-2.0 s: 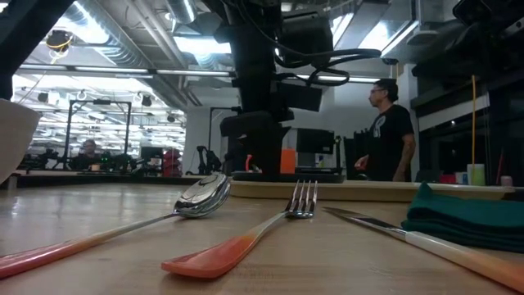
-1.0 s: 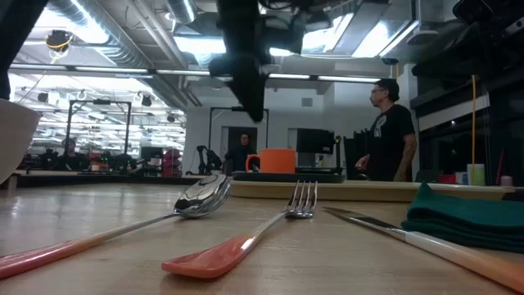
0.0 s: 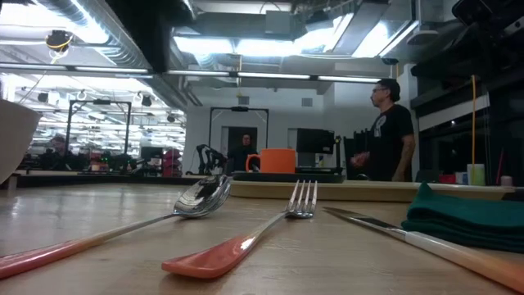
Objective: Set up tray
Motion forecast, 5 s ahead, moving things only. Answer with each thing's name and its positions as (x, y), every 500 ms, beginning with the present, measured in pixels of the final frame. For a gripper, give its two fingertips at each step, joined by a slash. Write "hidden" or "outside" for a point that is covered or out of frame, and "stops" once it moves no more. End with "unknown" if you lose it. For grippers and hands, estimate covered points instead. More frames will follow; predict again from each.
white ribbed bowl: (11, 139) (11, 139) (11, 139) (11, 139) (11, 139) (11, 139) (11, 139) (11, 139) (11, 139) (28, 123) (48, 103)
robot's left gripper: (160, 73)/(160, 72) (56, 29)/(56, 29) outside outside outside outside outside outside outside outside outside

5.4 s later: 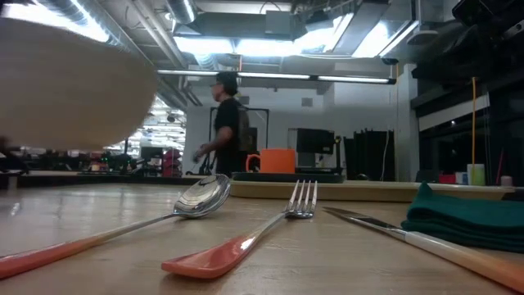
white ribbed bowl: (64, 87) (115, 92) (165, 96) (216, 101) (229, 106) (242, 111) (254, 119) (273, 140) (280, 153) (286, 155) (289, 156)
robot's left gripper: outside (103, 27)/(102, 27) (157, 59)/(156, 59) (191, 81)/(190, 81) (210, 93)/(210, 93) (223, 96)/(223, 96) (237, 106)/(237, 106) (255, 128)/(255, 128) (260, 147)/(260, 147) (264, 148)/(264, 148) (271, 146)/(269, 147)

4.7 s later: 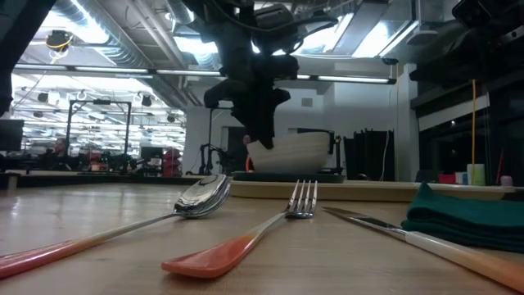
robot's left gripper: (270, 146)/(270, 146) (270, 146)/(269, 147) (270, 146)/(267, 147) (275, 117)/(270, 119) (253, 61)/(252, 61) (210, 86)/(210, 86) (193, 79)/(193, 79) (206, 45)/(206, 45) (207, 42)/(207, 41) (210, 44)/(210, 44) (211, 45)/(211, 45)
robot's right gripper: (411, 76)/(410, 76) (411, 76)/(410, 76) (411, 76)/(410, 76) (412, 75)/(411, 76) (420, 73)/(419, 73) (418, 65)/(417, 66) (409, 56)/(408, 57) (416, 36)/(414, 36) outside outside outside

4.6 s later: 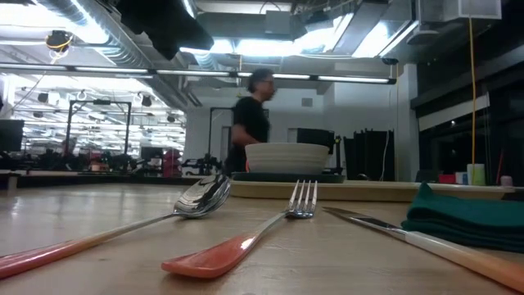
folded green napkin: (470, 220) (470, 220) (470, 220) (470, 220) (470, 220) (470, 220) (470, 220) (470, 220) (468, 220) (470, 215) (490, 190)

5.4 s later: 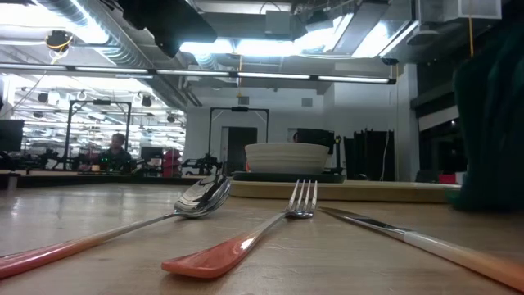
folded green napkin: (498, 123) (472, 105) (445, 87) (419, 70) (401, 70) (383, 97) (373, 128) (373, 138) (372, 148) (373, 157) (378, 162)
robot's left gripper: (215, 38)/(214, 38) (215, 38)/(214, 38) (219, 46)/(219, 46) (220, 86)/(220, 86) (220, 96)/(220, 96) stops
robot's right gripper: outside outside outside outside (411, 7)/(411, 7) (388, 41)/(388, 41) (378, 77)/(378, 77) (367, 85)/(367, 84) (367, 121)/(366, 121) (381, 132)/(380, 132) (382, 142)/(382, 142)

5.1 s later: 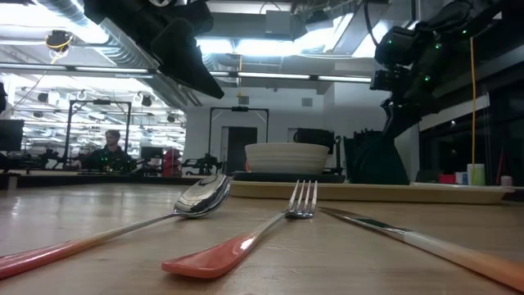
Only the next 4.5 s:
folded green napkin: (379, 163) (389, 170) (398, 175) (409, 180) (409, 180) (412, 182) (419, 184) stops
robot's right gripper: (382, 143)/(382, 143) (395, 152)/(394, 152) (404, 162)/(404, 162) (419, 173)/(418, 173) (420, 173)/(418, 173) (420, 173)/(417, 173) (424, 172)/(417, 173) (397, 137)/(395, 138) (386, 118)/(386, 118) (363, 93)/(363, 93)

